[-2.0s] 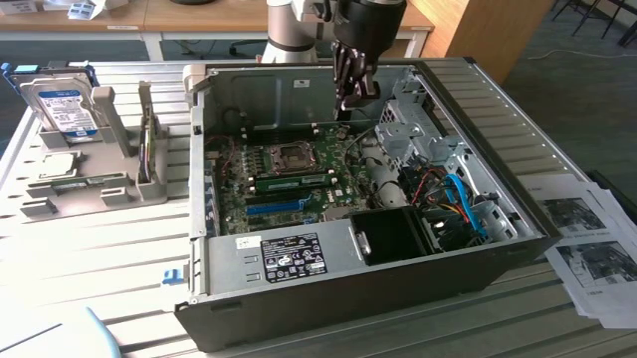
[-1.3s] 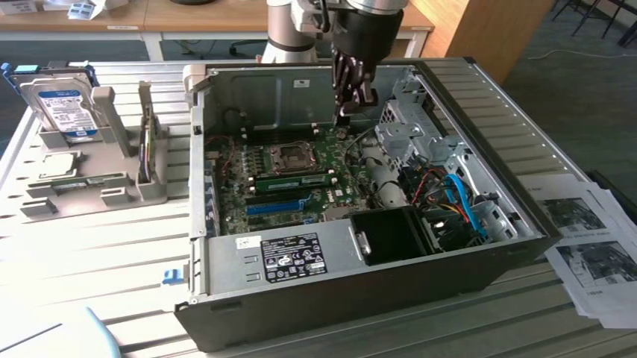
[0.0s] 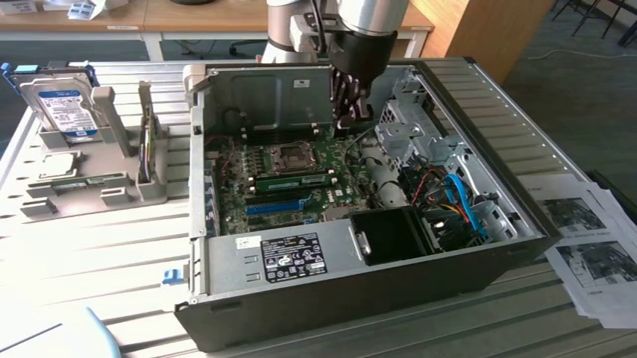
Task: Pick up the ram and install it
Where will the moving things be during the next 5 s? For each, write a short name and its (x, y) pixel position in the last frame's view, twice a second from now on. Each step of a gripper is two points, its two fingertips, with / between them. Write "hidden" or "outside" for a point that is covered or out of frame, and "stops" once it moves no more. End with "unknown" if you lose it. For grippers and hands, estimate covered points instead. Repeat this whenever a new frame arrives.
black robot gripper: (339, 137)/(338, 134) (339, 142)/(338, 139) (337, 147)/(336, 144) (337, 151)/(336, 148) (336, 156)/(335, 153) (335, 159)/(334, 156) (334, 163)/(333, 160) (334, 167)/(333, 164) (333, 169)/(332, 166) stops

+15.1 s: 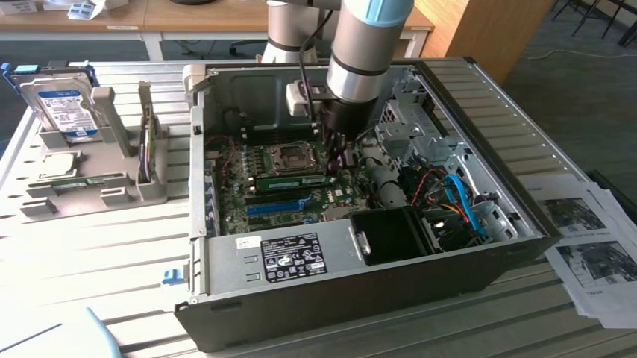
black robot gripper: (330, 176)/(329, 173) (332, 173)/(331, 170) (332, 171)/(331, 168) (330, 170)/(329, 167) (329, 169)/(328, 166) (322, 170)/(321, 167) (312, 170)/(311, 167) (302, 171)/(301, 168) (293, 172)/(292, 169) (289, 173)/(288, 170) (284, 174)/(283, 171)

